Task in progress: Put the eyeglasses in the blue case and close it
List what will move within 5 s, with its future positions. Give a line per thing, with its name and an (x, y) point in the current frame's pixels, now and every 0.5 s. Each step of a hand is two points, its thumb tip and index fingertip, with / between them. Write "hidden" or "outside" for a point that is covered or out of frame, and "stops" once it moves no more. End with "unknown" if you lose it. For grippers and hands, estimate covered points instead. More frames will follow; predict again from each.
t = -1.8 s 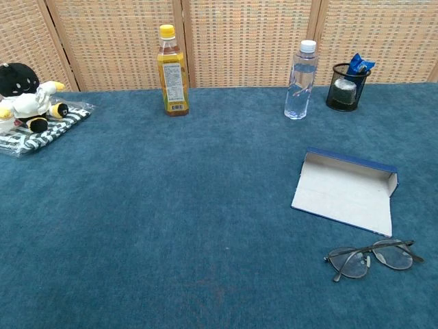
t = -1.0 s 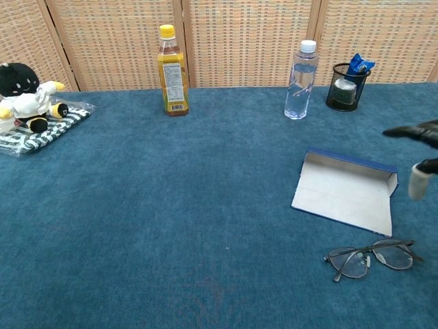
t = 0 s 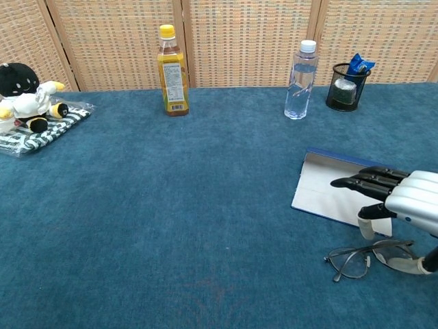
dark-framed eyeglasses: (373, 259) (371, 257) (364, 248) (349, 212) (343, 191) (342, 180) (342, 181) (339, 180) (339, 179) (338, 173) (344, 172)
right robot hand: (389, 262)/(369, 238) (377, 259)/(369, 244) (364, 248)/(365, 240) (350, 212)/(351, 206) (342, 191)/(345, 184) (340, 179)/(343, 172) (342, 184)/(340, 166) (338, 186)/(323, 143) (328, 179)/(305, 120) (315, 166)/(307, 111) (322, 162)/(313, 107)

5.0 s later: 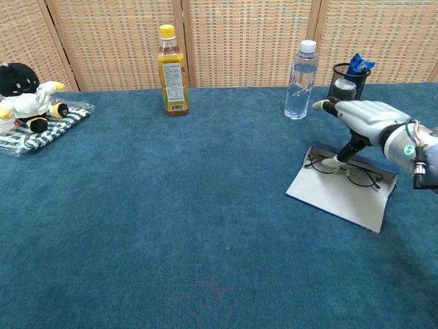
dark-framed eyeglasses: (344, 172) (344, 172) (344, 172) (344, 172) (344, 171) (346, 167) (351, 161) (352, 161) (351, 167) (363, 187) (380, 210)
blue glasses case: (344, 186) (344, 186) (344, 186) (344, 186) (344, 186) (348, 179) (354, 168) (356, 164) (355, 170) (365, 187) (382, 207)
right robot hand: (322, 162)/(313, 107) (328, 173)/(317, 137) (319, 197)/(309, 163) (316, 212)/(305, 180) (318, 212)/(309, 184) (326, 203)/(317, 183) (337, 187)/(329, 175) (341, 181)/(336, 168) (343, 181)/(339, 166) (367, 196)/(361, 181) (397, 215)/(387, 202)

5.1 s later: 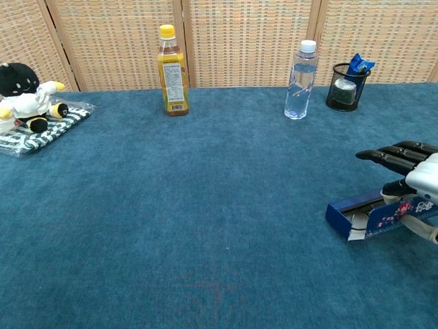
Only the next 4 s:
right robot hand: (402, 218)/(391, 205) (392, 213)/(378, 199) (383, 206)/(356, 184) (377, 204)/(335, 161) (398, 216)/(333, 141) (402, 240)/(330, 182) (389, 233)/(354, 197) (400, 226)/(348, 175) (437, 188)/(385, 110)

